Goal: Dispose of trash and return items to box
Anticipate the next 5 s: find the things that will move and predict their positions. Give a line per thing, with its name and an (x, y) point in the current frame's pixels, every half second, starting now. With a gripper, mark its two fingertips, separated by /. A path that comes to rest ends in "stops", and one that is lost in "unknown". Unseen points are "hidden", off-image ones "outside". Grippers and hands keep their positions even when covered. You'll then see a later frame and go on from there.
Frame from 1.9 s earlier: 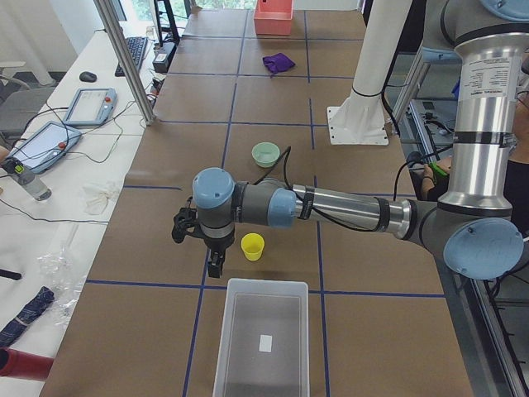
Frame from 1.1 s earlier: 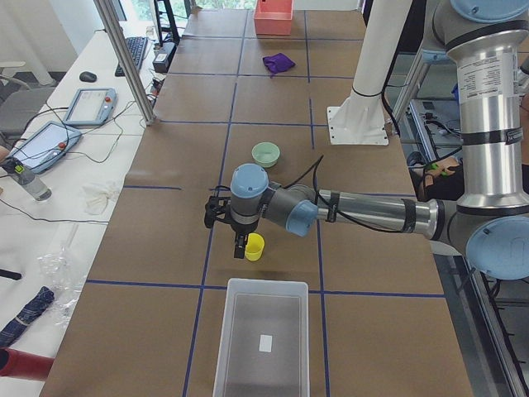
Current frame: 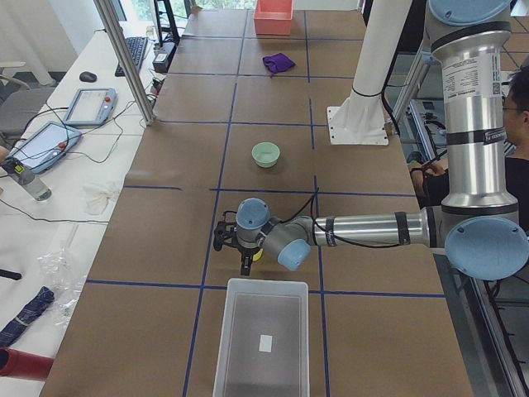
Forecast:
yellow cup: (253, 246) (253, 246) (253, 245) (251, 230) (247, 218) (236, 221) (227, 227) (220, 236) (212, 251) (215, 265) (219, 279)
robot's left gripper: (245, 270)/(249, 246) (248, 266)/(251, 245) (250, 255)/(250, 252) (251, 232)/(251, 232) (246, 225)/(246, 224) (229, 227)/(230, 226) (221, 233)/(222, 233) (209, 247)/(209, 246) (206, 257)/(207, 256) (209, 276)/(209, 275) (215, 290)/(215, 289)
robot's right gripper: outside outside outside (263, 2)/outside (263, 11)/(264, 6) (261, 31)/(263, 25) (263, 52)/(264, 45) (267, 62)/(268, 54) (270, 64)/(270, 56) (272, 66)/(273, 58) (274, 65)/(274, 61)

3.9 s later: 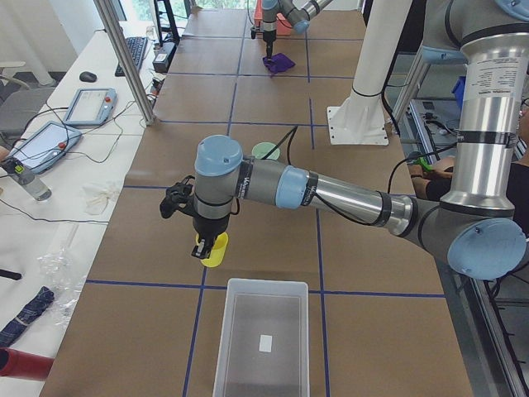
yellow cup: (212, 250) (215, 263) (218, 277) (225, 291) (241, 304) (256, 311) (264, 309) (266, 305) stops
purple cloth: (279, 63) (278, 63) (278, 62) (277, 58) (272, 43) (268, 30) (266, 14) (265, 8) (266, 5) (268, 3) (269, 2)
robot's left gripper: (206, 256)/(207, 255) (208, 274)/(209, 273) (214, 289)/(215, 288) (220, 299)/(220, 298) (237, 313)/(237, 312) (257, 322)/(257, 321) (263, 319)/(263, 318) (264, 315)/(264, 314) (262, 311)/(263, 308) (252, 307)/(260, 283) (238, 285)/(250, 258)
robot's right gripper: (269, 64)/(270, 56) (272, 66)/(273, 58) (274, 65)/(274, 60) (272, 59)/(272, 58) (270, 41)/(270, 41) (265, 25)/(266, 25) (263, 9)/(263, 8) (262, 3)/(262, 2) outside outside outside

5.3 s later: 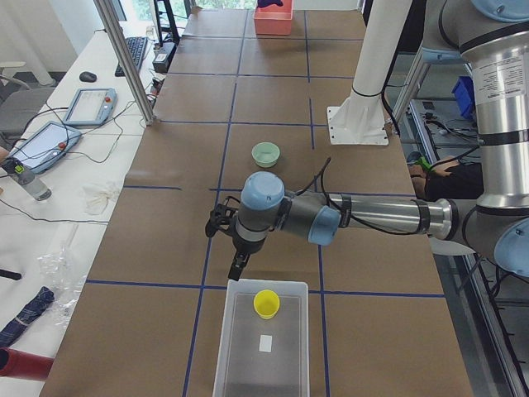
light green bowl: (265, 155) hidden hidden hidden (265, 155) (265, 155) (265, 154) (265, 150) (264, 146) (254, 138) (240, 154)
purple cloth: (269, 1) (271, 2) (272, 3) (270, 10) (268, 17) stops
robot's left gripper: (230, 256)/(241, 230) (232, 216)/(240, 193) (251, 193)/(255, 170) (259, 181)/(261, 160) (265, 176)/(266, 156) (267, 165)/(266, 147) (267, 167)/(266, 152) (269, 169)/(268, 159) (268, 161)/(268, 161) (251, 151)/(251, 150) (233, 172)/(233, 171)
robot's right gripper: outside outside outside (267, 0)/outside (266, 4)/outside (264, 3)/outside (261, 6)/outside (260, 9)/(261, 4) stops

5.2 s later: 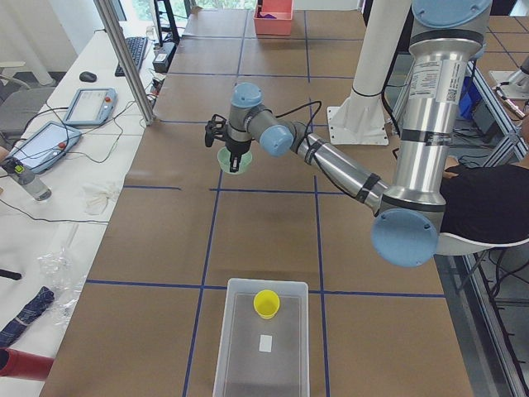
light green bowl: (235, 160) (229, 210) (223, 260) (223, 304) (236, 332) (249, 360) (255, 373) stops
robot's left gripper: (228, 183)/(228, 182) (212, 227)/(212, 226) (208, 276)/(208, 276) (223, 325)/(223, 324) (249, 360)/(249, 359) (251, 375)/(251, 368) (237, 375)/(239, 337) (218, 330)/(220, 294) (219, 291)/(222, 260) (220, 284)/(225, 253) (221, 285)/(226, 254)
robot's right gripper: (260, 10)/(261, 5) (263, 6)/(264, 2) (264, 2)/outside stops

